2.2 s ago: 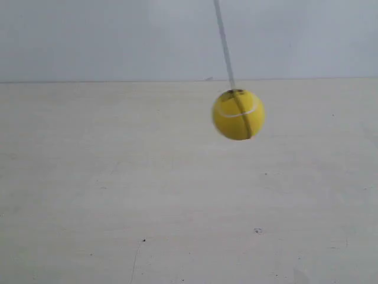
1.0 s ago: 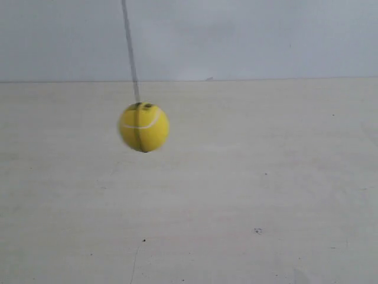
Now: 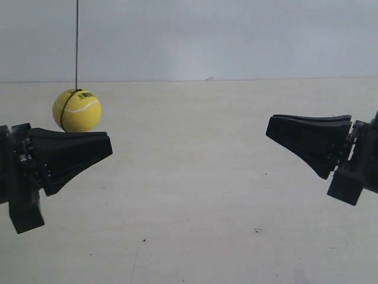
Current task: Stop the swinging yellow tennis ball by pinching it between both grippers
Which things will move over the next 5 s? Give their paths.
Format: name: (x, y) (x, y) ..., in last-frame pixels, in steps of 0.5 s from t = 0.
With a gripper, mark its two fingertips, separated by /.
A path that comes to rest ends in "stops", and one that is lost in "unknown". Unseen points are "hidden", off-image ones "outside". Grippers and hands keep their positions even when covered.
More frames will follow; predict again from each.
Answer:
yellow tennis ball: (77, 111) (204, 120) (199, 124) (173, 160) (181, 155) (213, 109) (215, 129) (180, 166) (191, 163) (193, 136) (167, 125)
robot's left gripper: (112, 139)/(114, 141) (129, 138)/(130, 139) (163, 141)/(165, 143) (159, 144)/(161, 146) (165, 152)/(167, 154) (174, 149)/(176, 151) (171, 145)/(173, 147) (173, 148)/(175, 150) (176, 151)/(177, 153) (180, 151)/(182, 153) (179, 149)/(181, 151)
robot's right gripper: (264, 123)/(264, 123) (262, 125)/(262, 125) (236, 130)/(236, 130) (242, 131)/(242, 131) (238, 138)/(238, 138) (229, 143)/(229, 143) stops

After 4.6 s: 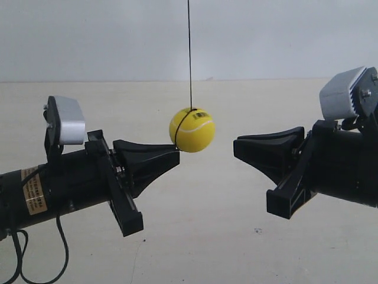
yellow tennis ball: (192, 130) (161, 124) (180, 140) (193, 154) (188, 162) (187, 163) (186, 164) (185, 166) (186, 152) (182, 136) (183, 138)
robot's left gripper: (181, 150)/(182, 152) (178, 151)/(180, 153) (178, 153)/(180, 155) (179, 155)/(181, 157) (180, 156)/(181, 158) (180, 157)/(182, 159) (180, 157)/(182, 159) (180, 157)/(182, 159) (178, 164)/(179, 166) (175, 169)/(176, 171) (163, 145)/(165, 146)
robot's right gripper: (231, 144)/(231, 144) (231, 144)/(231, 144) (232, 145)/(232, 145) (219, 163)/(219, 163) (210, 161)/(210, 161) stops

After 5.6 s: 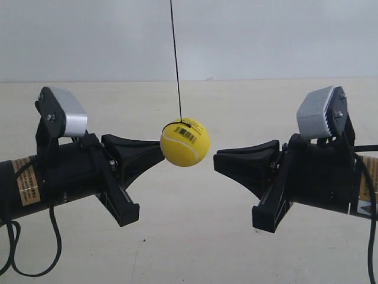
yellow tennis ball: (185, 142) (188, 144) (188, 152) (166, 197) (182, 177) (182, 182) (180, 186) (177, 190) (178, 190) (180, 187) (181, 173)
robot's left gripper: (166, 146)/(168, 148) (169, 140)/(171, 142) (169, 141)/(171, 143) (171, 146)/(173, 148) (170, 155)/(172, 157) (174, 157)/(176, 159) (177, 157)/(179, 160) (177, 157)/(179, 160) (177, 158)/(179, 160) (177, 159)/(178, 161) (130, 116)/(132, 118)
robot's right gripper: (211, 159)/(211, 159) (211, 150)/(211, 150) (210, 150)/(210, 150) (206, 158)/(206, 158) (204, 164)/(204, 164) (204, 165)/(204, 165) (204, 165)/(204, 165) (200, 170)/(200, 170) (198, 172)/(198, 172) (197, 170)/(197, 170) (236, 123)/(236, 123)

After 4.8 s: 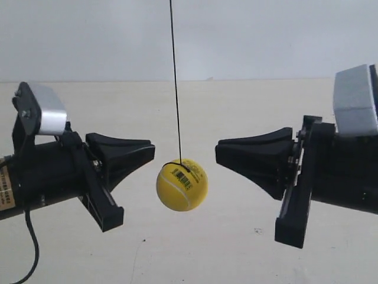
yellow tennis ball: (182, 185) (176, 181) (181, 192) (178, 192) (168, 202) (166, 199) (174, 194) (180, 200) (179, 201) (176, 197) (173, 196)
robot's left gripper: (155, 144)/(156, 146) (52, 85)/(54, 86) outside outside outside outside outside outside outside outside outside
robot's right gripper: (213, 147)/(213, 147) (304, 69)/(304, 69) outside stops

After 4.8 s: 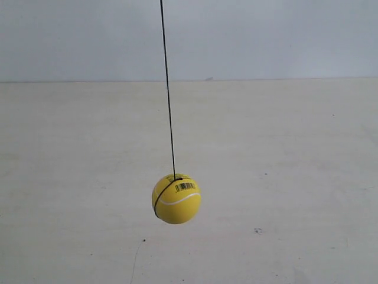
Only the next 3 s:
yellow tennis ball: (176, 199) (168, 191) (157, 156) (163, 157) (167, 162) (156, 162) (159, 162)

